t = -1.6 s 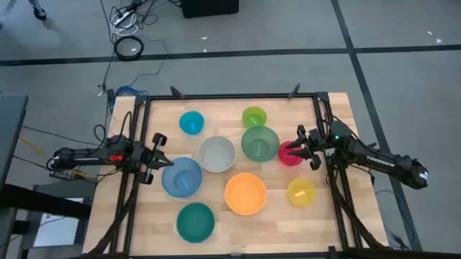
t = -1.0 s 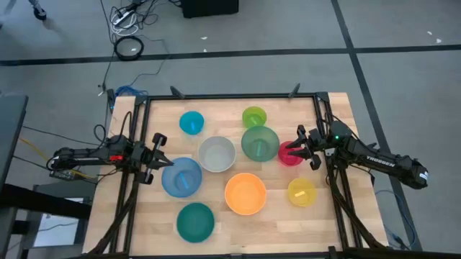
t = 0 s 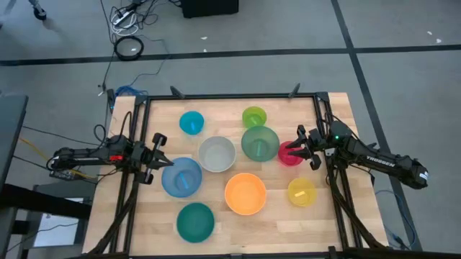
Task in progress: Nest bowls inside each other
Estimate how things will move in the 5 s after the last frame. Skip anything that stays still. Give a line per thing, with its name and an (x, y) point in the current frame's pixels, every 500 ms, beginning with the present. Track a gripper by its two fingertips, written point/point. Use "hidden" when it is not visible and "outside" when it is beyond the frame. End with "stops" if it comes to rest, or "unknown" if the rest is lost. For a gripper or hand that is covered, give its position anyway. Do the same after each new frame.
robot's left gripper: (172, 165)/(172, 165) (167, 162)/(166, 162) (153, 157)/(153, 157) (163, 138)/(163, 138) (147, 137)/(147, 137) (147, 135)/(147, 135) (174, 131)/(174, 132) (176, 147)/(176, 149) (177, 143)/(177, 145) (182, 133)/(183, 134) (182, 131)/(182, 133)
robot's right gripper: (287, 153)/(285, 148) (289, 149)/(287, 144) (300, 146)/(296, 142) (296, 128)/(294, 124) (293, 131)/(290, 128) (293, 130)/(291, 126) (288, 124)/(288, 119) (282, 135)/(283, 130) (271, 134)/(273, 130) (268, 132)/(271, 129) (271, 133)/(276, 129)

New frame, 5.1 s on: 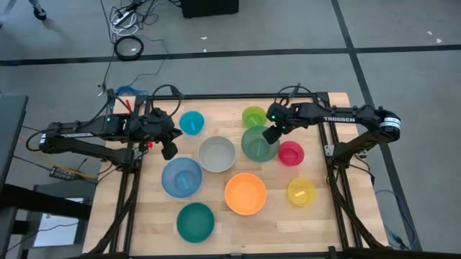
translucent green bowl: (260, 144) (260, 143) (259, 142) (247, 145) (215, 157) (192, 171) (188, 181) stops
robot's left gripper: (182, 131)/(182, 133) (182, 131)/(182, 133) (182, 131)/(182, 133) (184, 130)/(185, 131) (175, 106)/(175, 108) (161, 104)/(161, 106) (162, 106)/(163, 108) (164, 109)/(164, 111) (165, 111)/(165, 112) (166, 114)/(166, 116) (167, 119)/(167, 121)
robot's right gripper: (272, 133)/(277, 129) (271, 137)/(276, 133) (269, 133)/(270, 133) (262, 127)/(262, 127) (212, 140)/(212, 140) (191, 151)/(191, 151) (188, 162)/(189, 158) (187, 144)/(189, 137) (189, 160)/(191, 154) (202, 152)/(202, 145) (227, 172)/(226, 166)

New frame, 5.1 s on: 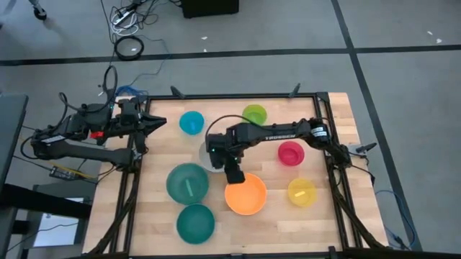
gray bowl: (217, 154) (217, 154) (214, 157) (206, 164) (199, 171) (192, 178) (188, 183) stops
orange bowl: (246, 194) (246, 194) (246, 194) (246, 194) (246, 194) (246, 194) (246, 194) (246, 194) (246, 194) (246, 193) (236, 189)
robot's left gripper: (167, 119)/(167, 121) (167, 119)/(167, 121) (167, 119)/(167, 120) (166, 115)/(166, 116) (163, 105)/(163, 107) (163, 105)/(163, 107) (164, 107)/(164, 108) (169, 128)/(170, 130) (171, 129)/(172, 131) (171, 128)/(171, 129) (172, 123)/(172, 125)
robot's right gripper: (227, 175)/(225, 169) (222, 175)/(221, 168) (223, 171)/(222, 168) (214, 168)/(214, 168) (195, 185)/(195, 185) (197, 191)/(195, 186) (206, 186)/(204, 180) (251, 173)/(251, 166) (252, 181)/(253, 173) (251, 179)/(251, 175) (235, 169)/(235, 169)

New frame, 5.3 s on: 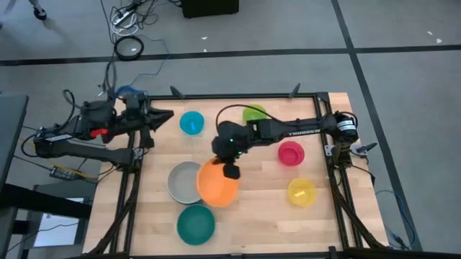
orange bowl: (218, 183) (193, 182) stops
robot's left gripper: (172, 111)/(173, 113) (170, 107)/(171, 109) (171, 108)/(171, 110) (170, 111)/(171, 113) (172, 154)/(172, 155) (160, 220)/(161, 221) (190, 209)/(191, 210) (187, 227)/(189, 228) (178, 236)/(182, 238) (172, 225)/(179, 228) (175, 225)/(182, 227)
robot's right gripper: (212, 163)/(212, 163) (193, 162)/(193, 162) (193, 167)/(193, 163) (199, 161)/(199, 153) (235, 149)/(235, 141) (286, 129)/(290, 122) (289, 140)/(292, 133) (289, 161)/(290, 154) (289, 171)/(290, 164) stops

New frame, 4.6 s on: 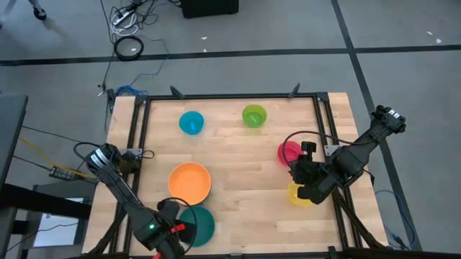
dark teal bowl: (196, 226) (196, 226) (199, 227) (205, 228) (195, 189) (189, 186) stops
robot's left gripper: (172, 225)/(179, 227) (176, 225)/(183, 226) (185, 228)/(186, 229) (190, 217)/(190, 217) (179, 180)/(179, 181) (173, 181)/(175, 182) (171, 182)/(176, 184) (185, 153)/(190, 156) (169, 133)/(173, 137) (164, 128)/(167, 132) (160, 122)/(164, 127)
robot's right gripper: (289, 172)/(290, 164) (289, 172)/(289, 165) (289, 172)/(289, 165) (288, 171)/(289, 164) (287, 168)/(288, 161) (285, 169)/(286, 161) (284, 167)/(285, 160) (287, 149)/(289, 144) (283, 165)/(285, 161) (256, 145)/(261, 139) (239, 124)/(244, 119)

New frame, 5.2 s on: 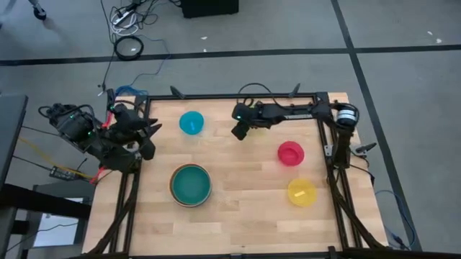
small lime green bowl: (254, 116) (254, 117) (255, 119) (255, 117) (230, 132) (212, 156) (194, 181) (191, 186) stops
robot's right gripper: (241, 124)/(246, 118) (244, 125)/(249, 120) (245, 126)/(250, 122) (247, 127)/(248, 125) (223, 145)/(223, 145) (195, 188)/(195, 188) (194, 195)/(194, 189) (236, 162)/(238, 155) (275, 159)/(280, 153) (279, 164)/(285, 159) (278, 161)/(278, 161)

